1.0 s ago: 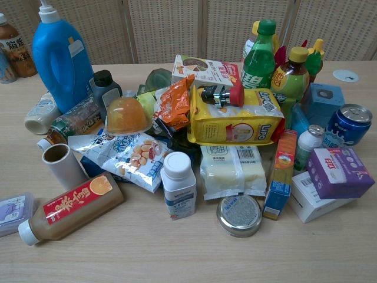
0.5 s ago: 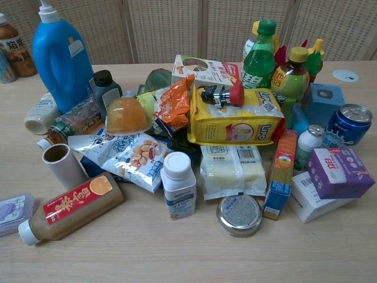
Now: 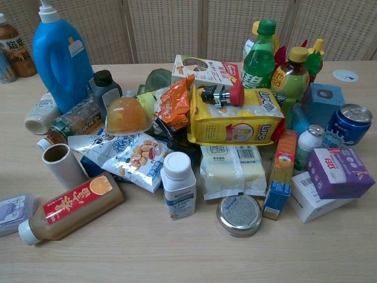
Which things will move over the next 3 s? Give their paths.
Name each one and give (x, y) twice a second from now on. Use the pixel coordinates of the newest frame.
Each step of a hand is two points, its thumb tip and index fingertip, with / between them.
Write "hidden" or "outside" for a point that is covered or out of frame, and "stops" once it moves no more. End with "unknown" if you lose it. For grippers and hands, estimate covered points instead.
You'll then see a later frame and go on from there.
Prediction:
purple dental floss box: (12, 215) (12, 215) (12, 215) (6, 216) (2, 201) hidden hidden
five-fingered robot hand: outside (0, 224)/(34, 169) (0, 228)/(31, 180) (0, 236)/(22, 199) outside outside outside

